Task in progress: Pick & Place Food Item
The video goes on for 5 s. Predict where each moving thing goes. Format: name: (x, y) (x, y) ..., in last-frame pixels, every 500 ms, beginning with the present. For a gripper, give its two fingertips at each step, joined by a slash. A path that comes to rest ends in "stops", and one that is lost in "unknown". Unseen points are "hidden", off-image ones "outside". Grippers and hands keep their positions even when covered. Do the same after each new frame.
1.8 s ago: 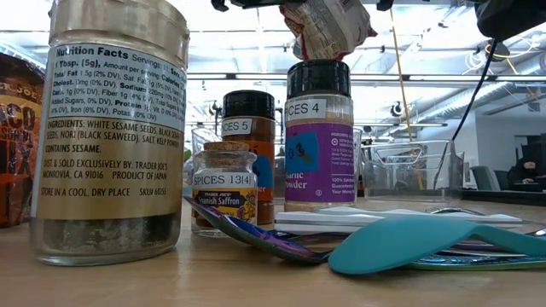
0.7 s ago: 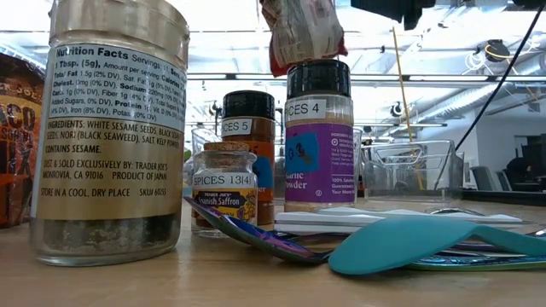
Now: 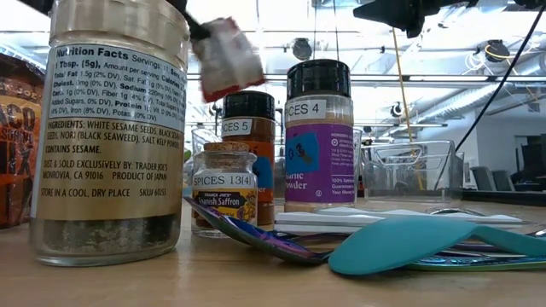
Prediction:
left gripper: (210, 33)/(206, 38) (128, 72)/(125, 76) (117, 101)/(115, 104) (115, 121)/(113, 124) (117, 125)/(111, 129) (124, 113)/(102, 120) (124, 84)/(102, 93) (124, 60)/(102, 71) (124, 54)/(102, 65) stops

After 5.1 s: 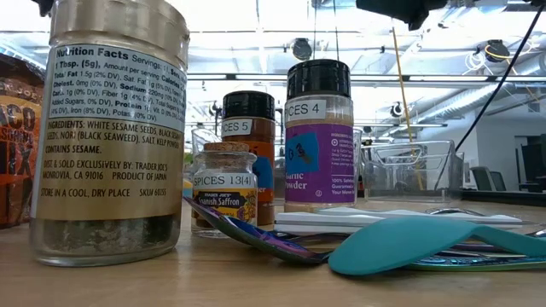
purple garlic powder bottle: (319, 139) (319, 139) (317, 139) (312, 138) (308, 140) (307, 123) (330, 66) (348, 34) (354, 31) (356, 68) (337, 106)
left gripper: (119, 51)/(98, 62) (111, 43)/(90, 54) outside outside outside outside outside outside outside outside outside
right gripper: (363, 0)/(357, 5) (378, 16)/(361, 25) (359, 52)/(330, 72) (332, 72)/(309, 87) (315, 75)/(301, 87) (314, 56)/(302, 67) (336, 16)/(325, 21) (352, 0)/(343, 0) (357, 0)/(349, 0) (356, 35)/(348, 39) (335, 75)/(329, 79)

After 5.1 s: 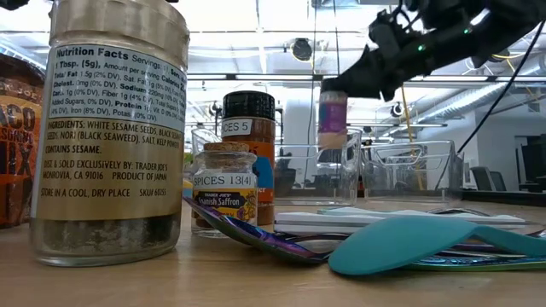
purple garlic powder bottle: (333, 113) (322, 145) (321, 155) (321, 165) (321, 166) stops
right gripper: (330, 83)/(324, 87) (317, 118)/(311, 121) (316, 127)/(310, 130) (314, 137)/(308, 140) (314, 137)/(309, 141) (313, 137)/(311, 142) (317, 74)/(322, 84) (346, 14)/(334, 40) (314, 32)/(300, 56) (280, 77)/(270, 95) (253, 95)/(249, 112)

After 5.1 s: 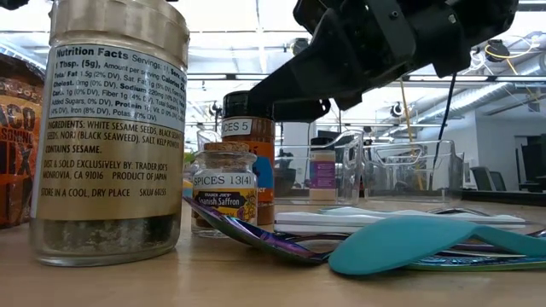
orange spice bottle: (248, 158) (248, 158) (248, 158) (248, 158) (247, 158) (259, 123) (290, 62) (320, 78) (336, 126) (342, 157) (340, 164)
right gripper: (248, 97)/(246, 114) (251, 84)/(247, 106) (239, 87)/(255, 70) (244, 108)/(246, 86) (249, 123)/(240, 107) (263, 88)/(256, 75) (298, 32)/(290, 21) (326, 54)/(317, 47) (338, 105)/(330, 100) (342, 135)/(335, 130) (339, 143)/(331, 136)

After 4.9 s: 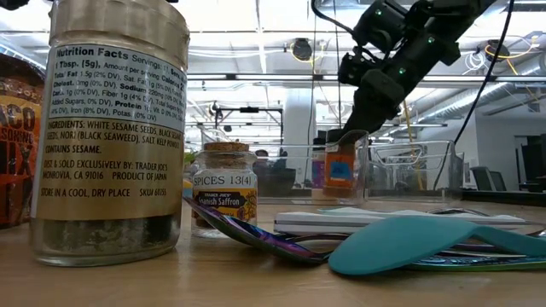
taco seasoning packet: (14, 141) (14, 141) (14, 141) (14, 141) (14, 141) (14, 141) (14, 141) (14, 141) (16, 137) (26, 118) (86, 101)
left gripper: outside outside outside outside outside outside (81, 55)/(49, 67) (61, 71)/(36, 78) (47, 80)/(30, 83) (61, 62)/(52, 65) (114, 54)/(109, 56)
right gripper: (339, 143)/(331, 136) (339, 144)/(331, 136) (341, 146)/(333, 139) (342, 131)/(338, 124) (341, 107)/(344, 99) outside outside outside outside outside outside

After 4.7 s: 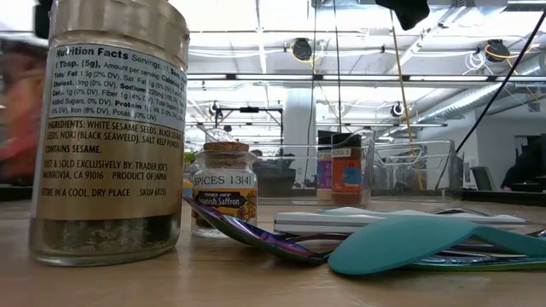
taco seasoning packet: (31, 111) (123, 95) (215, 78) (235, 120) (237, 154) (238, 163) stops
left gripper: (67, 55)/(61, 58) (146, 53)/(141, 54) (225, 50)/(220, 50) (247, 99)/(243, 99) (251, 134)/(247, 134) (252, 141)/(247, 140) (253, 141)/(246, 139) outside outside outside outside

